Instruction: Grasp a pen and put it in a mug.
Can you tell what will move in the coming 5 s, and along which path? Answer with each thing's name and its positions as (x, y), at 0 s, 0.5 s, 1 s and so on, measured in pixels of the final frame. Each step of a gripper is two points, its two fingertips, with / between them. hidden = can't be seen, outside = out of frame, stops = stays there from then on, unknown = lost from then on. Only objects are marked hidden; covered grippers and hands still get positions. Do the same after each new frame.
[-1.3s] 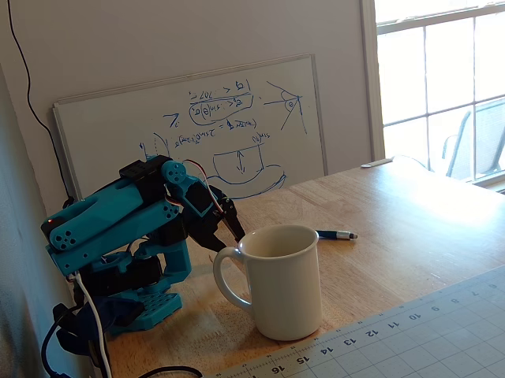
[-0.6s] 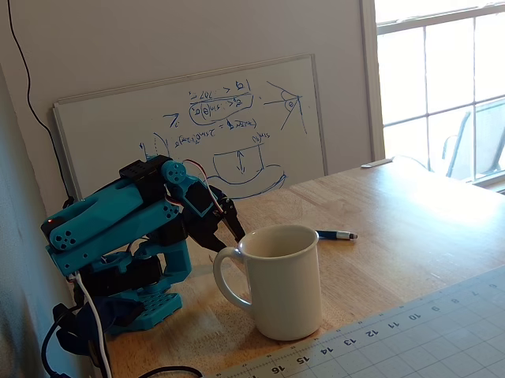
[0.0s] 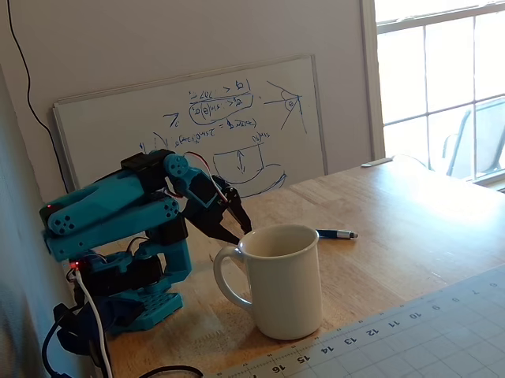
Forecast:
gripper: (246, 245)/(249, 241) (235, 205)/(237, 202) (278, 197)/(278, 189) (313, 227)/(315, 214) (315, 242)/(318, 229) (315, 242)/(316, 237) (315, 241)/(315, 238) (324, 202)/(324, 197) (324, 202)/(324, 197) (320, 225)/(323, 210) (320, 243)/(324, 228)

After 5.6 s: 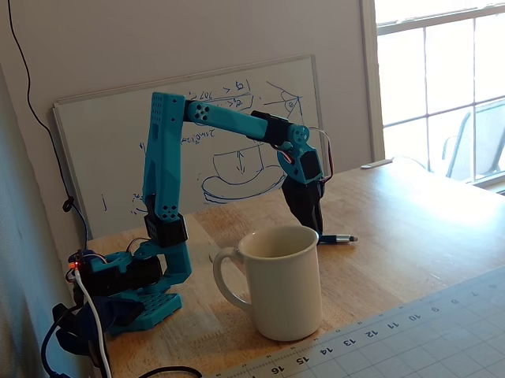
blue and silver pen: (312, 239) (314, 205) (327, 121) (328, 85) (306, 117) (299, 171) (295, 195) (292, 234) (292, 260) stops
gripper: (318, 246)/(319, 242) (325, 211)/(326, 207) (339, 107)/(335, 103) (348, 68)/(345, 69) (314, 105)/(315, 105) (308, 162)/(310, 161) (302, 184)/(305, 183) (301, 187)/(311, 183) (315, 169)/(317, 155) (299, 155)/(299, 149) (266, 206)/(268, 201)

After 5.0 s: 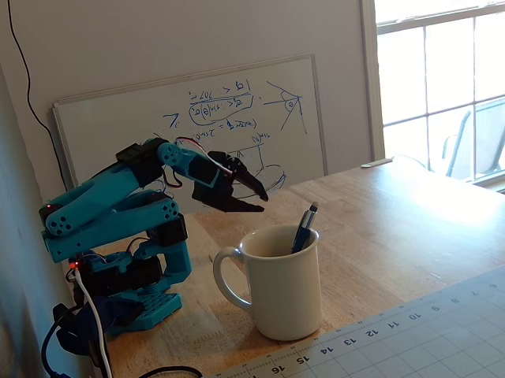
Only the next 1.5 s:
gripper: (266, 206)/(268, 201) (251, 249)/(254, 244) (243, 258)/(246, 254) (243, 258)/(246, 254)

